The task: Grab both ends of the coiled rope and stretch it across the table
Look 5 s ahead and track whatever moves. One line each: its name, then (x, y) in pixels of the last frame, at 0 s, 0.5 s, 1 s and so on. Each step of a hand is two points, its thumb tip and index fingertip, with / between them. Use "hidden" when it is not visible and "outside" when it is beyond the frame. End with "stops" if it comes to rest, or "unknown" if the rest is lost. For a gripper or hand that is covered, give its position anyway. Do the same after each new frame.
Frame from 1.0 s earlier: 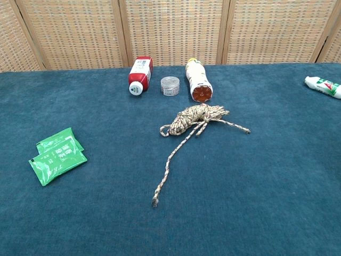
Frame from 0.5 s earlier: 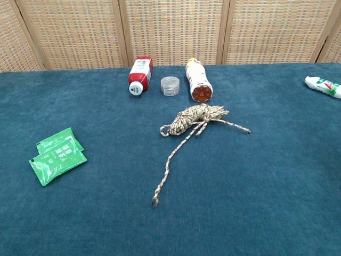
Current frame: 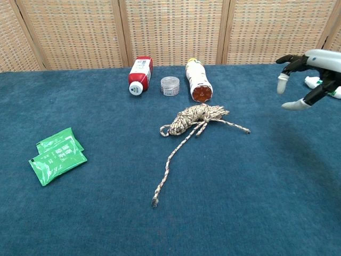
left robot hand: outside outside outside outside outside (116, 165)/(149, 140) (135, 189)/(168, 171) (145, 200)/(172, 188) (152, 200)/(168, 193) (157, 201)/(171, 196) (160, 199)/(168, 196)
right robot hand: (283, 106)/(280, 93) (246, 125)/(244, 117) (241, 132)/(241, 125) (239, 131)/(240, 126) (239, 128)/(240, 124) (234, 128)/(234, 123) (231, 129)/(231, 124) (231, 130)/(231, 126) (232, 132)/(232, 128) stops

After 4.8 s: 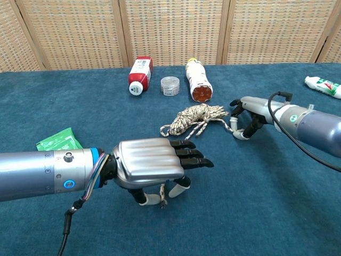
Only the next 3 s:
coiled beige speckled rope: (194, 123) (194, 123) (194, 122) (191, 119) (187, 115) (183, 117) (182, 125)
left robot hand: (160, 200)/(170, 196) (161, 198)/(166, 194) (160, 195)/(164, 192) (111, 148)/(115, 144) (50, 109)/(52, 104) (18, 99)/(20, 95) (9, 108)/(30, 65)
right robot hand: (233, 133)/(234, 130) (234, 134)/(234, 130) (235, 134)/(235, 130) (242, 122)/(243, 118) (268, 113)/(268, 109) (295, 111)/(295, 107) (301, 115)/(293, 76)

